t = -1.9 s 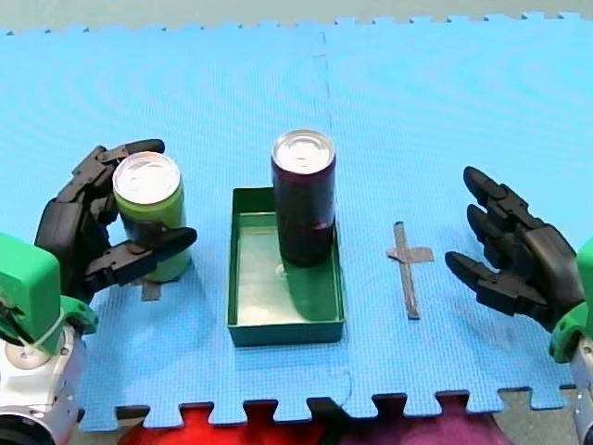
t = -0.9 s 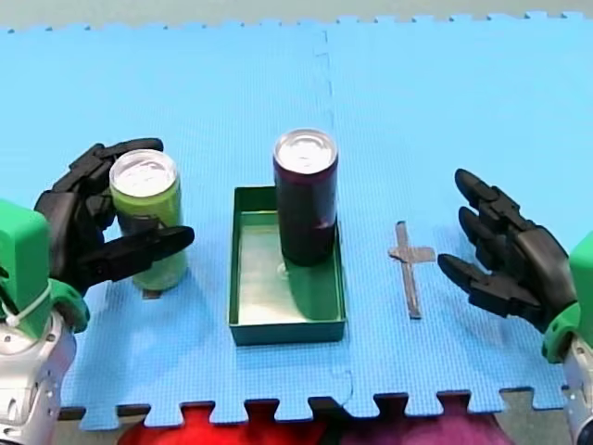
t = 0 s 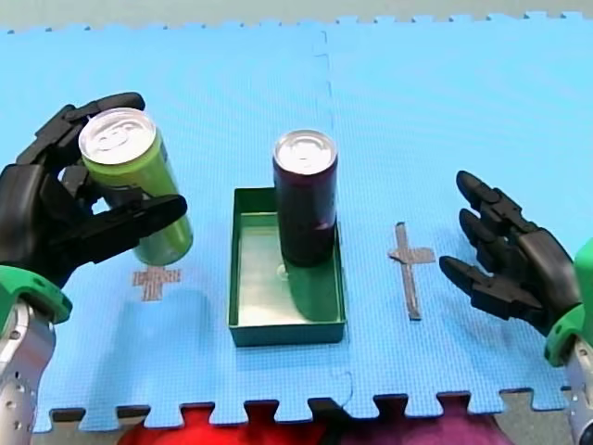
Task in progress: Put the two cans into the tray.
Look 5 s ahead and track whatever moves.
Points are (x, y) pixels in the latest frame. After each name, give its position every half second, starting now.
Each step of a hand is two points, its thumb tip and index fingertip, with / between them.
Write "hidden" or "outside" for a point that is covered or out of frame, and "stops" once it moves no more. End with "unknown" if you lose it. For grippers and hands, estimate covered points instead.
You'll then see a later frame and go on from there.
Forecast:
green drink can: (135, 185) (155, 181) (181, 179) (206, 180) (227, 184) (245, 192) (261, 203) (262, 210) (261, 215) (263, 222) (264, 229)
left robot hand: (184, 203)/(142, 100) (205, 209)/(165, 95) (233, 212)/(196, 92) (254, 214)/(226, 92) (273, 219)/(251, 96) (288, 224)/(269, 106) (305, 235)/(284, 118) (309, 241)/(284, 125) (306, 248)/(283, 131) (307, 254)/(284, 139) (308, 261)/(286, 147)

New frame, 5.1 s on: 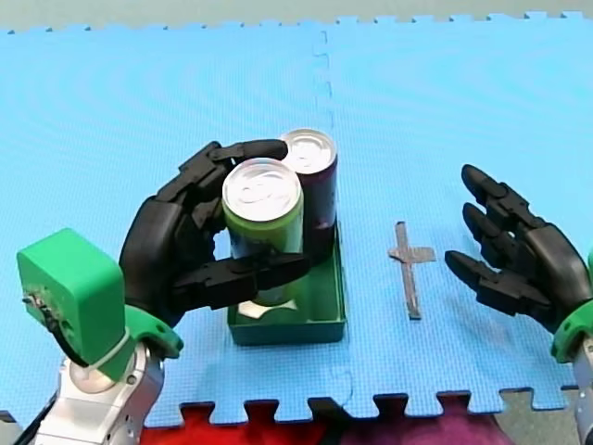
green drink can: (264, 231) (263, 237) (259, 241) (258, 243) (258, 246) (258, 249) (255, 249) (256, 256) (257, 258) (256, 259) (253, 267)
left robot hand: (309, 262)/(286, 148) (306, 271)/(286, 156) (301, 272)/(280, 161) (299, 272)/(278, 162) (299, 275)/(279, 166) (299, 278)/(279, 171) (296, 277)/(275, 171) (296, 284)/(276, 180) (296, 286)/(278, 183) (292, 290)/(279, 187) (276, 307)/(279, 209)
right robot hand: (447, 254)/(464, 167) (448, 254)/(464, 167) (448, 253)/(464, 165) (447, 252)/(463, 163) (447, 252)/(461, 162) (447, 252)/(461, 162) (446, 251)/(461, 161) (446, 250)/(461, 160) (444, 248)/(460, 158) stops

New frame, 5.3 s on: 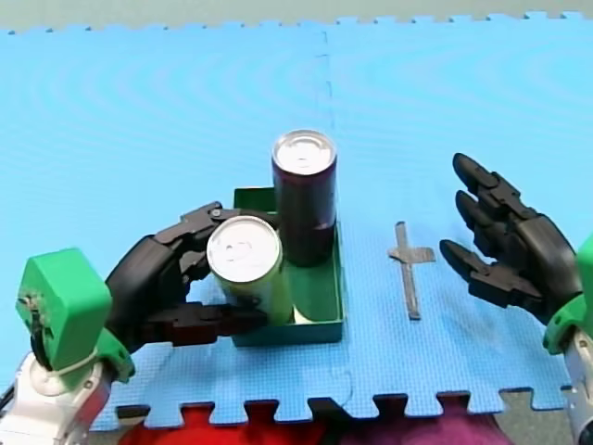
green drink can: (251, 272) (255, 268) (253, 264) (254, 261) (255, 258) stops
left robot hand: (267, 318)/(279, 222) (261, 316)/(270, 212) (259, 311)/(254, 207) (257, 301)/(248, 199) (254, 291)/(243, 191) (241, 295)/(237, 198) (225, 311)/(231, 216) (206, 310)/(206, 213) (181, 301)/(167, 199) (164, 281)/(137, 188) (139, 264)/(124, 199)

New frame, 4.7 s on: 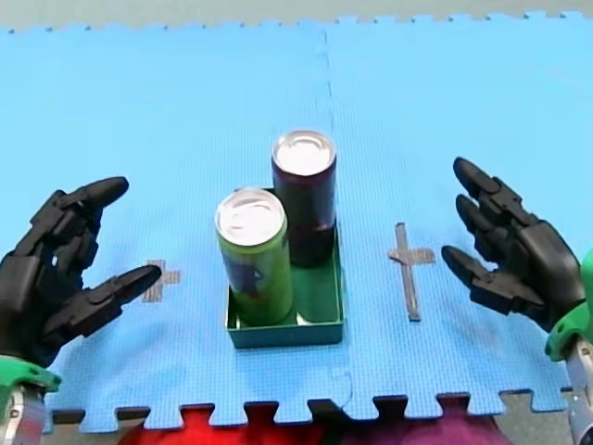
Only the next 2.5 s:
left robot hand: (160, 270)/(127, 184) (124, 261)/(121, 210) (91, 269)/(96, 223) (83, 277)/(88, 227) (86, 279)/(89, 224) (88, 275)/(87, 219)
right robot hand: (443, 248)/(456, 159) (439, 235)/(455, 146) (441, 232)/(452, 147) (442, 237)/(449, 154) (441, 243)/(447, 161) (440, 244)/(448, 162)

